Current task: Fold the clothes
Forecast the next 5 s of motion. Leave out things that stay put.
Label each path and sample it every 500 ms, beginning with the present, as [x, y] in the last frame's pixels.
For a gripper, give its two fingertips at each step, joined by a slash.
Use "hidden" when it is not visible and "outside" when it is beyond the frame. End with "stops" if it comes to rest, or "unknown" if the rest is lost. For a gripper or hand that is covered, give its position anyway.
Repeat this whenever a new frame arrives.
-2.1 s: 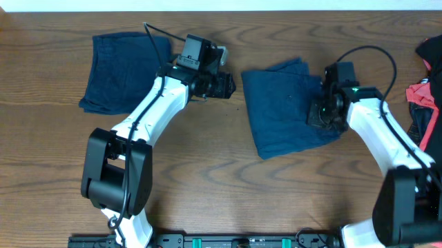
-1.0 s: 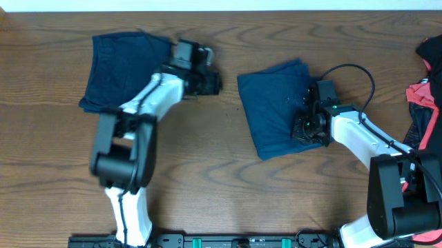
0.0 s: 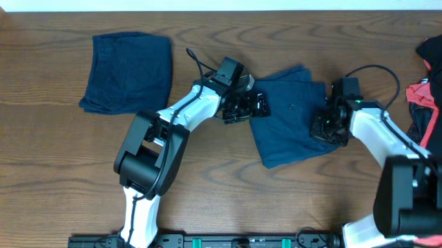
folded navy shorts with button: [294, 116] [295, 116] [284, 120] [210, 88] [136, 56] [131, 33] [124, 48] [121, 49] [134, 47] [137, 58] [136, 65]
robot's left gripper: [247, 118]/[271, 114] [268, 123]/[282, 122] [263, 123]/[263, 123] [162, 37]/[163, 37] [111, 61]/[111, 60] [111, 22]/[111, 22] [107, 53]/[107, 53] [117, 56]/[117, 55] [129, 46]/[131, 45] [113, 81]/[136, 68] [109, 88]/[132, 77]
robot's right gripper: [314, 136]/[317, 137] [314, 136]/[315, 137] [315, 140]/[315, 140] [327, 116]/[328, 116] [325, 119]/[325, 119] [325, 118]/[325, 118] [325, 117]/[325, 117] stops

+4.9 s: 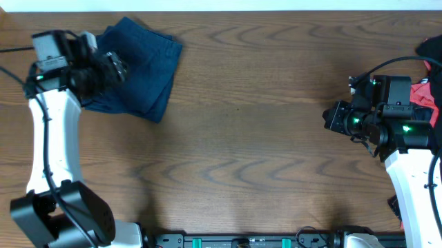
folded navy shorts with button: [136, 65] [136, 65] [141, 65] [144, 70] [146, 71] [144, 73] [142, 77] stops
folded plain navy garment: [128, 76] [128, 76] [135, 75] [137, 76] stops
robot's left gripper: [107, 79]/[129, 69] [130, 105]/[149, 95] [154, 93]/[155, 93] [158, 94]/[168, 88] [128, 79]/[136, 74] [133, 104]/[134, 103] [102, 91]/[120, 84] [89, 133]/[130, 123] [80, 148]/[124, 137] stops
robot's right gripper: [324, 114]/[324, 114] [324, 112]/[325, 113] [324, 113]/[325, 113] [324, 113]/[325, 113] [324, 112]/[325, 112] [324, 111]/[325, 111] [324, 110]/[325, 111] [316, 100]/[325, 100] [309, 106]/[342, 98] [315, 111]/[349, 106] [325, 134]/[369, 122]

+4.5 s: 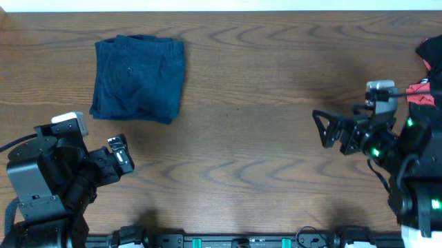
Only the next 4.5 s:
robot's left gripper: [80, 148]/[123, 137] [79, 148]/[123, 137] [79, 148]/[123, 137] [80, 148]/[123, 137] [80, 148]/[123, 137] [72, 135]/[117, 124] [101, 138]/[141, 136] [120, 143]/[157, 145] [128, 144]/[163, 146] [128, 144]/[163, 146]
robot's right gripper: [315, 113]/[351, 106] [323, 138]/[365, 126] [309, 151]/[345, 140] [305, 149]/[341, 136] stops

